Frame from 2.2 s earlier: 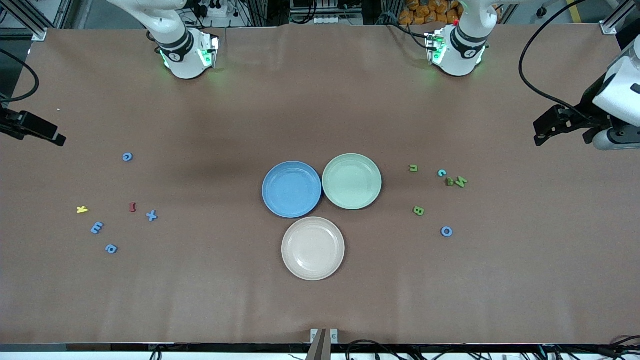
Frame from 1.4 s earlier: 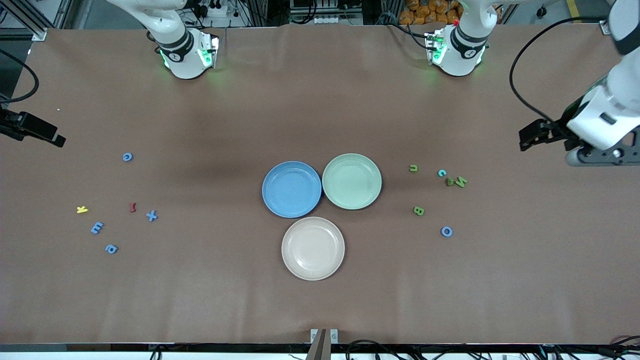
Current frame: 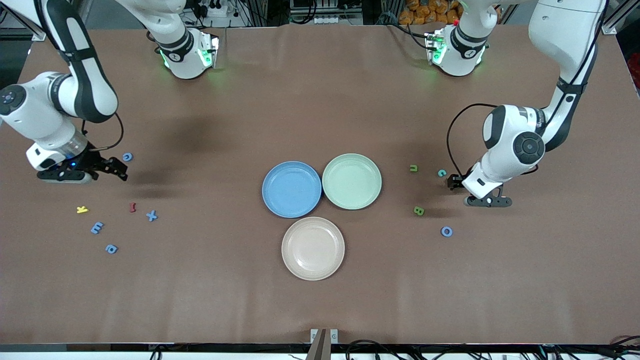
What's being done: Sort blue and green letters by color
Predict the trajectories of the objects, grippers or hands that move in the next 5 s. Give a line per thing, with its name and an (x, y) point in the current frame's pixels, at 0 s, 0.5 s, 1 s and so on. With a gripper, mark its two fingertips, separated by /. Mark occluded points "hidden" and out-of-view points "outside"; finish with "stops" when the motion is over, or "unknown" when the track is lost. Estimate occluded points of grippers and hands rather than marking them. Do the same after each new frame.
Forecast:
blue letter G: (127, 157) (127, 157) (127, 157) (127, 157) (127, 157) (127, 157) (129, 162) (133, 171) (137, 179) (169, 186) (232, 188)
green letter P: (450, 182) hidden hidden hidden hidden hidden hidden hidden (341, 172) stops
robot's left gripper: (452, 189)/(471, 189) (449, 186)/(465, 187) (444, 185)/(456, 186) (449, 186)/(452, 186) (443, 195)/(446, 195) (395, 189)/(398, 188) (361, 176)/(364, 176) (344, 179)/(358, 177) (373, 205)/(401, 203) (411, 209)/(436, 217) (407, 205)/(429, 215)
robot's right gripper: (98, 178)/(125, 178) (109, 158)/(134, 157) (115, 153)/(138, 152) (114, 153)/(137, 152) (114, 153)/(137, 151) (117, 154)/(138, 153) (122, 156)/(131, 155) (118, 159)/(127, 157) (121, 173)/(130, 174) (163, 186)/(172, 188) (233, 184)/(241, 187)

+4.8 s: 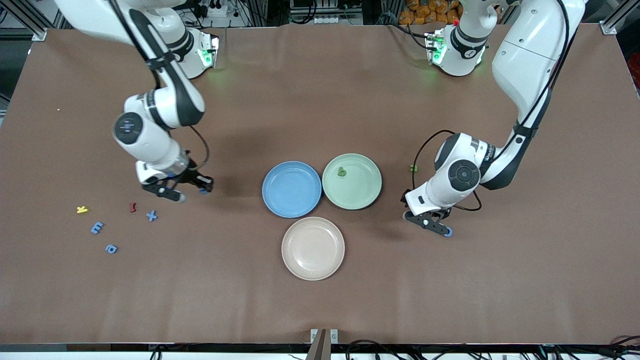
blue letter G: (203, 189) (264, 188) (284, 194) stops
robot's left gripper: (407, 206)/(429, 215) (408, 205)/(429, 215) (415, 209)/(425, 214) (403, 208)/(413, 211) (356, 181)/(365, 183) (350, 178)/(363, 180) (358, 184)/(386, 186) (413, 183)/(441, 189) (402, 170)/(425, 176) (402, 166)/(421, 168) (400, 165)/(419, 166)
robot's right gripper: (203, 186)/(212, 189) (268, 184)/(277, 187) (277, 187)/(295, 194) (218, 200)/(243, 207) (153, 218)/(180, 214) (124, 221)/(150, 211) (140, 219)/(165, 208) (142, 218)/(156, 212) (145, 218)/(151, 216) stops

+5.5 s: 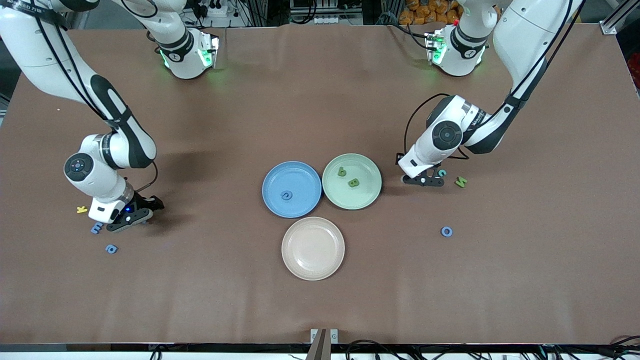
blue letter X: (147, 218) (147, 220) (155, 223) (168, 223) hidden (275, 196) (295, 205) stops
robot's left gripper: (402, 165)/(420, 167) (406, 166)/(423, 168) (408, 168)/(424, 169) (409, 168)/(421, 169) (411, 169)/(418, 169) (409, 178)/(417, 179) (384, 189)/(392, 190) (357, 190)/(365, 190) (352, 187)/(360, 187) (347, 184)/(360, 185) (351, 188)/(378, 189)
robot's right gripper: (148, 218)/(150, 217) (144, 220)/(146, 220) (148, 222)/(149, 221) (180, 224)/(181, 223) (234, 209)/(235, 209) (277, 187)/(278, 186) (286, 182)/(296, 179) (267, 196)/(292, 188) (197, 220)/(224, 215) (122, 224)/(149, 222) (86, 213)/(108, 222)

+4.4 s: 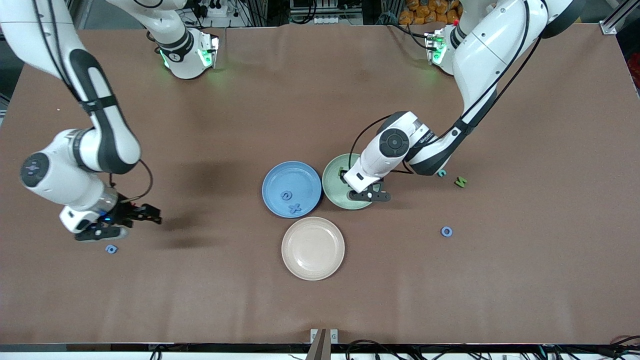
blue letter E: hidden (97, 228) (97, 228) hidden hidden hidden (97, 228) (97, 228) hidden (187, 233) hidden
robot's left gripper: (348, 184)/(358, 185) (345, 186)/(371, 187) (420, 195)/(449, 200) (446, 180)/(473, 187) (451, 172)/(476, 182) (456, 171)/(473, 181) (456, 171)/(469, 180) (451, 171)/(464, 180) (458, 174)/(470, 182) stops
robot's right gripper: (131, 225)/(158, 222) (87, 215)/(111, 221) (87, 214)/(106, 228) (82, 213)/(102, 226) (86, 215)/(105, 228) (88, 218)/(107, 231) (91, 225)/(97, 229) (93, 229)/(98, 232) (118, 237)/(124, 240) (195, 230)/(203, 230) (257, 207)/(265, 205)

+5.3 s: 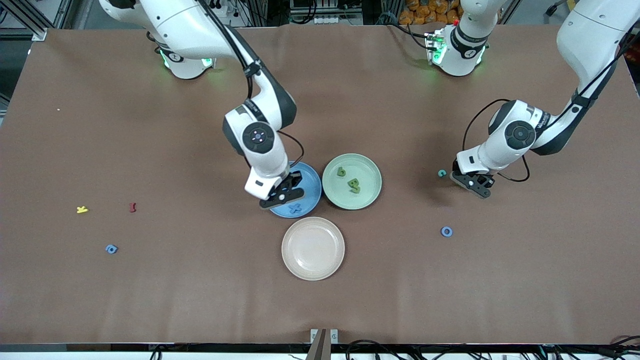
robot's left gripper: (458, 178)/(468, 185) (460, 181)/(468, 187) (462, 190)/(472, 195) (415, 180)/(426, 183) (364, 163)/(374, 165) (349, 167)/(358, 169) (346, 168)/(356, 170) (347, 182)/(373, 184) (403, 197)/(438, 194) (455, 189)/(494, 184) (526, 156)/(569, 157)
robot's right gripper: (280, 193)/(288, 191) (278, 190)/(299, 184) (225, 218)/(253, 213) (146, 232)/(175, 232) (103, 240)/(130, 244) (93, 245)/(118, 250) (97, 247)/(122, 253) (102, 250)/(120, 254) (103, 253)/(112, 255) (120, 259)/(130, 260) (171, 237)/(181, 239)

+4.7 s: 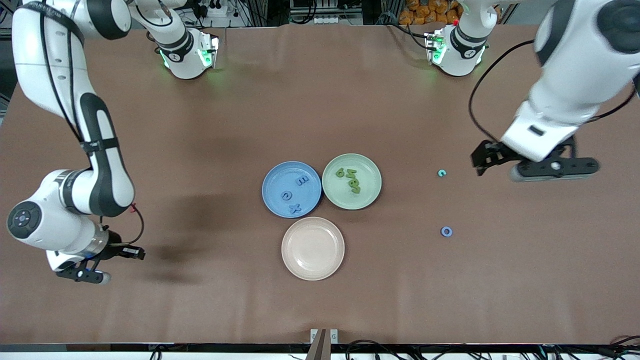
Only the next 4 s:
robot's left gripper: (480, 174)/(521, 171) (536, 147)/(581, 148) (560, 142)/(605, 140) (567, 142)/(611, 140) (561, 142)/(604, 140) (552, 141)/(596, 141) (545, 140)/(589, 141) stops
robot's right gripper: (131, 255)/(141, 257) (216, 219)/(227, 221) (276, 187)/(287, 186) (277, 182)/(301, 180) (226, 211)/(255, 211) (144, 220)/(175, 218) (86, 195)/(122, 196) (36, 150)/(77, 153) (21, 121)/(64, 124)

